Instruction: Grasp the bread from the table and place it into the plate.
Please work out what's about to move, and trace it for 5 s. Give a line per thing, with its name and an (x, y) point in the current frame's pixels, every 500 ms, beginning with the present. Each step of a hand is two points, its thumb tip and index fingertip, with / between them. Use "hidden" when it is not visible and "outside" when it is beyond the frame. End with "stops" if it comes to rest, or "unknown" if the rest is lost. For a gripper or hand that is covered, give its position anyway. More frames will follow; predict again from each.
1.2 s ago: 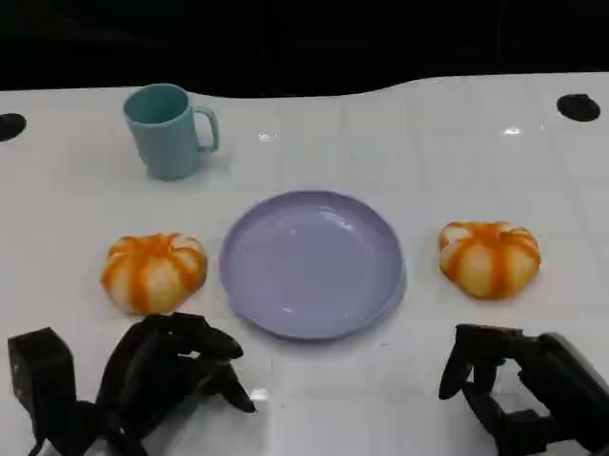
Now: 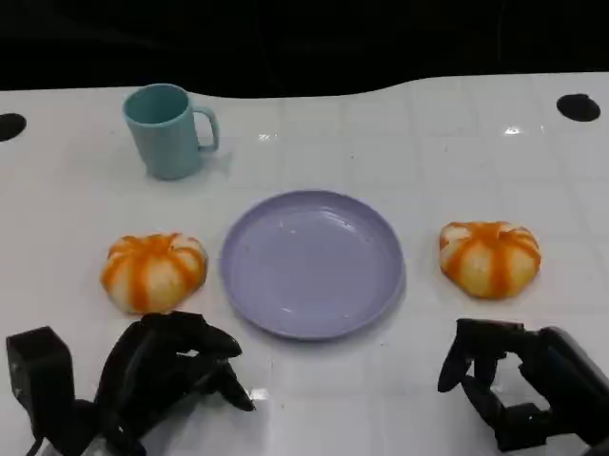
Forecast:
orange striped bread roll: (490, 258) (490, 258) (490, 258) (490, 258) (490, 258) (489, 258) (489, 256) (491, 252) (485, 248) (445, 218) (387, 207)
right robot hand: (462, 376)/(440, 390) (451, 353)/(421, 332) (467, 335)/(435, 290) (482, 317)/(449, 248) (493, 304)/(459, 216) (485, 309)/(450, 224) (479, 310)/(444, 230) (479, 296)/(450, 232) (466, 290)/(446, 244) (429, 264)/(410, 216) (376, 256)/(350, 207)

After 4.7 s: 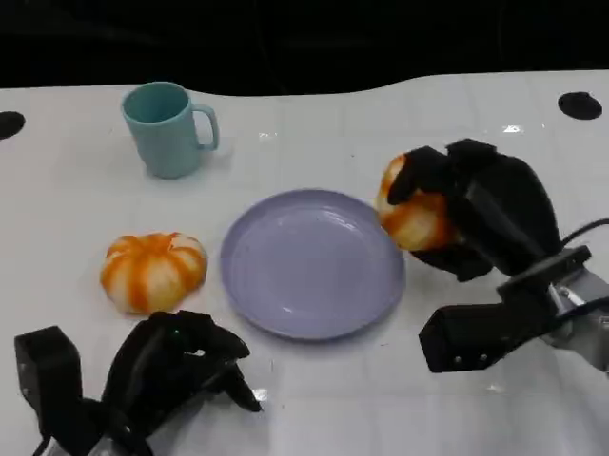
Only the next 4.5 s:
orange striped bread roll: (425, 202) (362, 211) (341, 236) (321, 261) (309, 279) (310, 285) stops
left robot hand: (261, 410)/(249, 353) (264, 416)/(252, 359) (262, 419)/(250, 362) (261, 422)/(248, 365) (260, 423)/(248, 366) (260, 422)/(249, 365) (261, 421)/(250, 364) (262, 421)/(251, 364) (262, 420)/(250, 362) (258, 419)/(246, 361)
right robot hand: (410, 251)/(390, 202) (353, 259)/(323, 210) (338, 265)/(304, 203) (324, 270)/(286, 195) (320, 277)/(280, 192) (340, 289)/(301, 206) (388, 312)/(359, 270) (437, 334)/(417, 335) (462, 375)/(442, 387) (469, 376)/(449, 387)

